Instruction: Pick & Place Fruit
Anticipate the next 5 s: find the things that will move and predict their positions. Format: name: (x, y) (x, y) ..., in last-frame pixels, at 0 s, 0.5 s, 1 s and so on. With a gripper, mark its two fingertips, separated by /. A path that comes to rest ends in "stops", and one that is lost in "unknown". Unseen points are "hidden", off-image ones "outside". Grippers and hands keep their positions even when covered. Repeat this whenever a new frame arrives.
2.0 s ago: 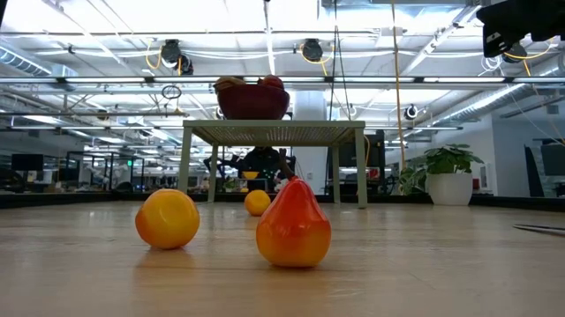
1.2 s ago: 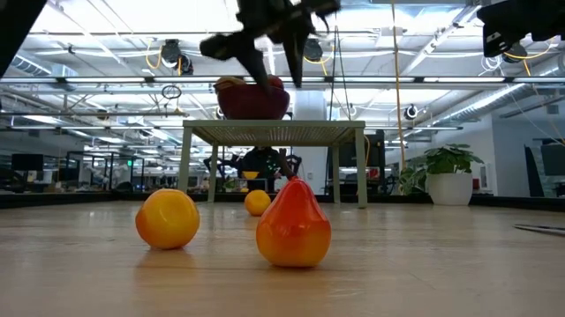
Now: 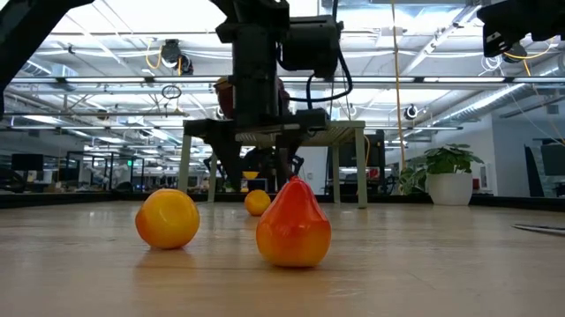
small orange: (257, 203) (257, 203) (257, 203) (252, 202) (254, 163) (249, 89) (239, 31) (245, 56) (251, 70) (245, 70) (239, 75)
robot's left gripper: (233, 190)/(273, 190) (233, 192)/(273, 192) (236, 216)/(279, 213) (241, 216)/(266, 215) (245, 201)/(261, 200) (259, 65)/(270, 58) (241, 37)/(248, 32) (247, 61)/(254, 56) (252, 77)/(259, 74) (248, 75)/(256, 73) (243, 79)/(251, 78)

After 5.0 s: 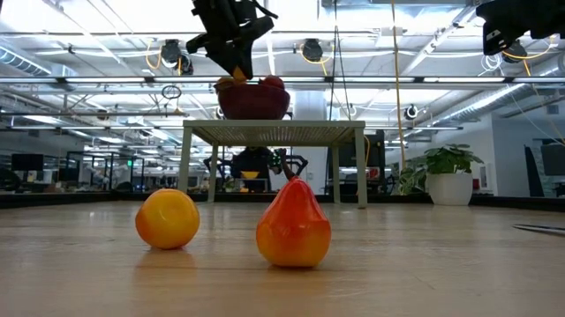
robot's left gripper: (243, 79)/(251, 78) (241, 78)/(255, 76) (246, 71)/(261, 68) (259, 40)/(276, 30) (257, 13)/outside (223, 3)/outside (128, 5)/outside (87, 1)/outside (161, 122)/(246, 92) (160, 143)/(238, 124) (121, 201)/(208, 185)

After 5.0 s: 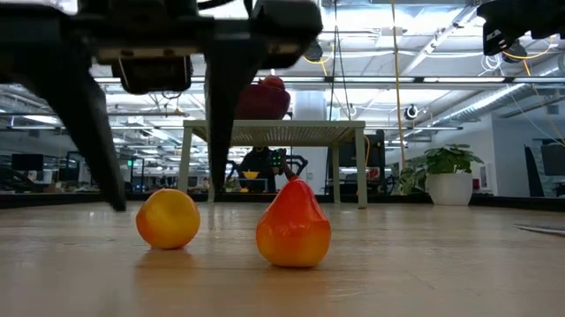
yellow-orange peach: (168, 218) (174, 218) (180, 217) (189, 196) (244, 141) (274, 32) (246, 24) (248, 56) (254, 74) (255, 76) (256, 83)
robot's left gripper: (121, 201)/(208, 185) (140, 217)/(220, 202) (129, 229)/(207, 217) (154, 225)/(186, 220) (228, 157)/(254, 147) (274, 33)/(286, 23) (243, 26)/(252, 22) (242, 56)/(250, 54) (254, 78)/(261, 76) stops

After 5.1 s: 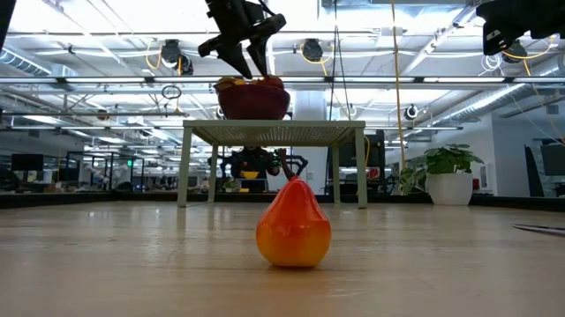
robot's left gripper: (252, 78)/(265, 74) (251, 58)/(265, 52) (273, 13)/(284, 0) outside outside outside (296, 7)/(297, 6) (283, 42)/(306, 12) (238, 102)/(323, 6) (244, 211)/(338, 162) (252, 218)/(330, 191)

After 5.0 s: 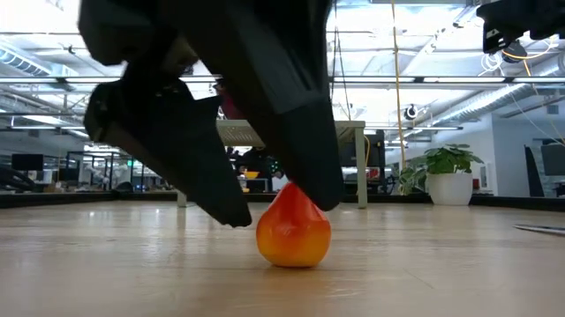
red and yellow pear: (293, 224) (293, 224) (287, 222) (281, 221) (315, 117) (308, 19) (276, 11) (256, 36) (254, 64) (256, 74) (255, 75)
robot's left gripper: (252, 218)/(330, 191) (272, 212)/(340, 195) (278, 237)/(346, 230) (292, 245)/(311, 244) (329, 158)/(347, 149) (323, 19)/(332, 11) (277, 2)/outside (260, 45)/(266, 43) (256, 66)/(261, 64) (260, 79)/(264, 77) (257, 83)/(262, 81)

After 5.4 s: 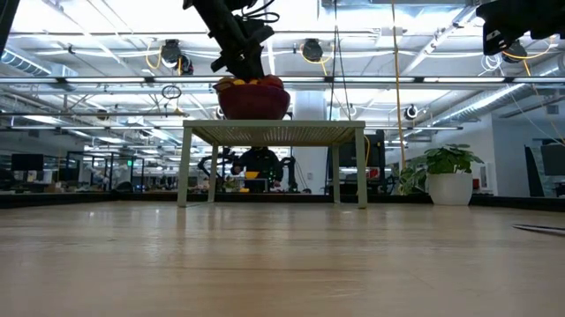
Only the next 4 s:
robot's left gripper: (259, 86)/(264, 84) (257, 87)/(266, 83) (259, 82)/(267, 78) (257, 82)/(266, 79) (253, 85)/(261, 83) (253, 86)/(261, 83) (250, 86)/(259, 84) (251, 83)/(260, 81) (249, 63)/(257, 61)

